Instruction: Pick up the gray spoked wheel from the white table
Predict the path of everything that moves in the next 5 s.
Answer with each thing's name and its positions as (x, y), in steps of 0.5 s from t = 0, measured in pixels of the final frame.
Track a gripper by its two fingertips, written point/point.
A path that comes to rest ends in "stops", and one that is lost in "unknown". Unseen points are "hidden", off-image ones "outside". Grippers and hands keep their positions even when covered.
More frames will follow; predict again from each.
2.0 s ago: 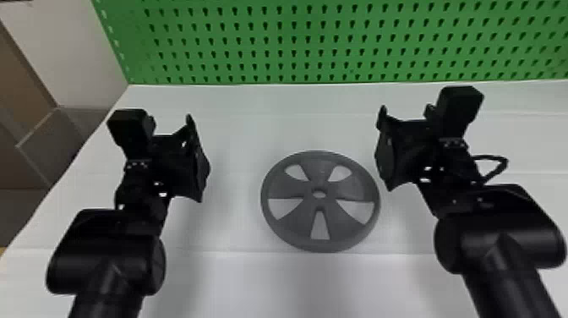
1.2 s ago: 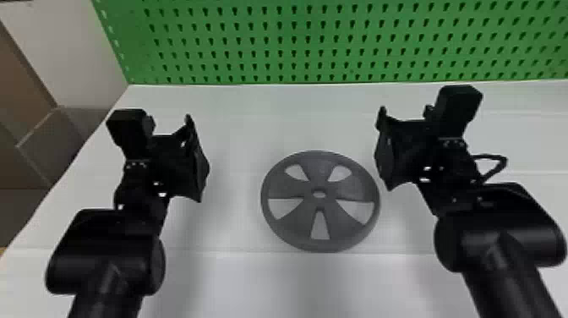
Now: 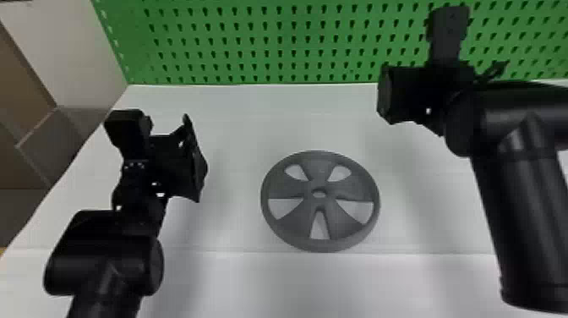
robot's left gripper: (158, 120)/(191, 119) (157, 120)/(191, 119) (160, 118)/(193, 118) (162, 115)/(196, 116) (167, 114)/(201, 115) (167, 112)/(201, 114) stops
robot's right gripper: (386, 79)/(427, 78) (381, 73)/(421, 71) (362, 95)/(400, 93) (352, 123)/(388, 121) (363, 144)/(399, 142) (380, 175)/(417, 173) (392, 186)/(430, 184) (393, 186)/(431, 185) (388, 185)/(425, 184) (385, 190)/(421, 188) (379, 193)/(416, 191)

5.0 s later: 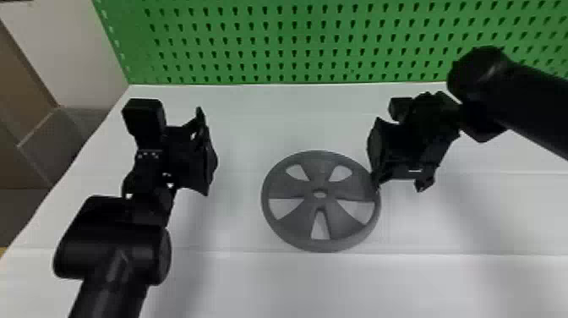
robot's right gripper: (379, 193)/(416, 191) (367, 193)/(405, 197) (358, 199)/(397, 205) (358, 199)/(401, 205) (351, 199)/(393, 211) (358, 199)/(401, 209) (356, 204)/(398, 215) (352, 210)/(394, 222) (353, 210)/(395, 223) (354, 210)/(396, 223) (359, 215)/(386, 223)

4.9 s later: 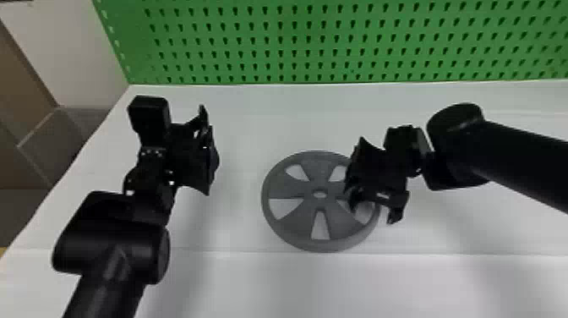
gray spoked wheel: (320, 200) (320, 200) (318, 200) (320, 199) (323, 190) (326, 179) (331, 167) (333, 145) (339, 79) (351, 37) (353, 34)
robot's left gripper: (172, 107)/(206, 110) (173, 107)/(206, 110) (173, 107)/(207, 110) (173, 107)/(206, 110) (172, 107)/(206, 110) (172, 108)/(205, 111) (172, 109)/(205, 113) (171, 111)/(204, 114) (169, 112)/(202, 115) (162, 111)/(195, 113) (152, 112)/(186, 113)
robot's right gripper: (357, 214)/(388, 223) (363, 216)/(382, 222) (374, 216)/(378, 217) (376, 214)/(380, 215) (377, 211)/(381, 212) (381, 191)/(385, 192) (387, 183)/(391, 184) (390, 159)/(394, 160) (397, 89)/(401, 90) (409, 42)/(413, 43) (410, 42)/(414, 43)

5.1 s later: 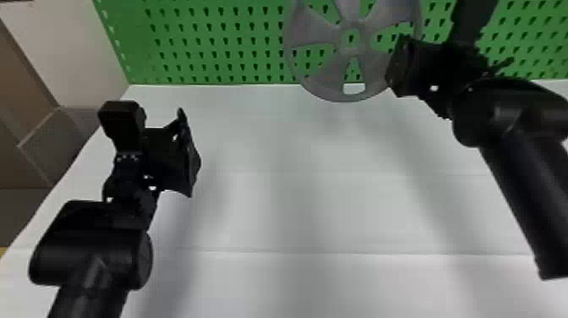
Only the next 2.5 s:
gray spoked wheel: (352, 35) (352, 59) (347, 83) (347, 97) (345, 101) (345, 105)
robot's left gripper: (151, 112)/(185, 113) (149, 115)/(182, 115) (153, 122)/(187, 121) (155, 125)/(188, 123) (154, 123)/(187, 122) (160, 121)/(193, 120)
robot's right gripper: (412, 44)/(416, 45) (410, 69)/(414, 69) (408, 95)/(412, 96) (408, 105)/(413, 105) (406, 107)/(410, 107) (408, 113)/(413, 113)

